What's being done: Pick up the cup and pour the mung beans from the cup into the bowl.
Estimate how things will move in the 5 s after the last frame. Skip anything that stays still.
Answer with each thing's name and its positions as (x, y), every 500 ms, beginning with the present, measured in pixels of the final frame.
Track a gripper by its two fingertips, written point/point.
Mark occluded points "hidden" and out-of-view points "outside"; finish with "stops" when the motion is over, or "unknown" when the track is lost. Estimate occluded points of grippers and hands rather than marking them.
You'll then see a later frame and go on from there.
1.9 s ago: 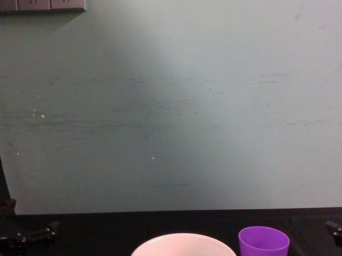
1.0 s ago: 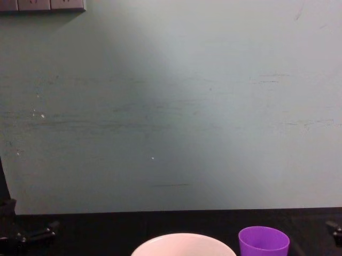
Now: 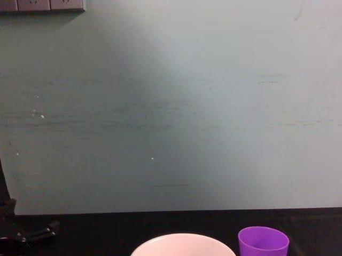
purple plastic cup: (263, 250) (263, 250) (263, 250) (263, 249) (260, 249) (260, 249) (259, 249) (261, 246) (280, 228) (310, 193) (321, 171)
right gripper: outside outside (287, 255)/(309, 252) (256, 255)/(286, 242) (243, 255)/(278, 236) (242, 255)/(279, 236) (242, 255)/(279, 239) (249, 249)/(282, 237) (270, 222)/(302, 213) (301, 178)/(331, 174) (314, 155)/(341, 154)

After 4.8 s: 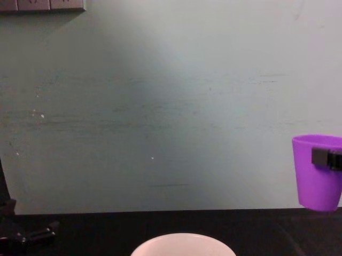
purple plastic cup: (321, 172) (321, 171) (321, 170) (321, 170) (321, 170) (321, 170) (321, 170) (321, 170) (316, 168) (304, 167) (291, 173)
right gripper: (314, 156)/(341, 155) (314, 155)/(341, 153) (314, 154)/(341, 153) (314, 154)/(341, 153) (314, 154)/(341, 153) (314, 154)/(341, 153) (314, 154)/(341, 153) (314, 154)/(341, 153) (309, 152)/(336, 151) (296, 153)/(321, 149) (282, 160)/(307, 153)

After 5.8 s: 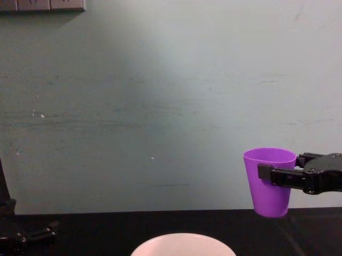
purple plastic cup: (270, 181) (263, 192) (247, 196) (238, 197) (233, 201) (228, 204) (225, 206) (228, 204) (229, 201) (225, 199) (224, 198)
mung beans: hidden hidden hidden (244, 203) (237, 206) (230, 210) (225, 215) (221, 221) (217, 227) hidden hidden
right gripper: (260, 171)/(285, 161) (251, 189)/(275, 169) (232, 207)/(253, 169) (225, 216)/(240, 171) (224, 222)/(231, 176) (222, 228)/(222, 180) (223, 232)/(216, 185) (226, 231)/(215, 189) (229, 229)/(213, 191) (228, 227)/(207, 194) (228, 225)/(206, 194)

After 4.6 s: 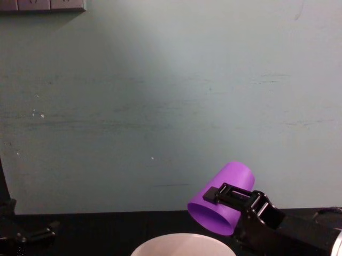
purple plastic cup: (223, 199) (224, 197) (244, 189) (265, 179) (279, 185) (280, 204) (278, 224) (278, 235) (282, 235) (290, 232) (291, 242)
right gripper: (227, 226)/(205, 195) (228, 225)/(206, 194) (240, 214)/(234, 173) (254, 197)/(265, 156) (267, 195)/(287, 159) (269, 208)/(292, 178) (269, 224)/(292, 200) (269, 233)/(294, 214) (274, 232)/(300, 215) (284, 227)/(310, 212) (285, 245)/(312, 228)

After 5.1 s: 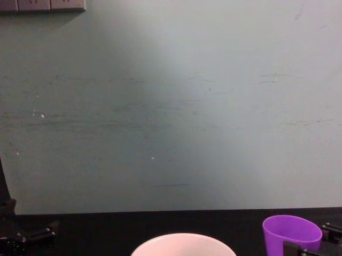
purple plastic cup: (291, 244) (285, 248) (284, 250) (285, 251) stops
right gripper: (285, 249)/(313, 231) (278, 255)/(306, 238) (276, 255)/(305, 242) (276, 255)/(303, 240) (276, 255)/(300, 235) (280, 246)/(304, 224) (302, 220)/(323, 203) (328, 202)/(341, 192) outside outside outside

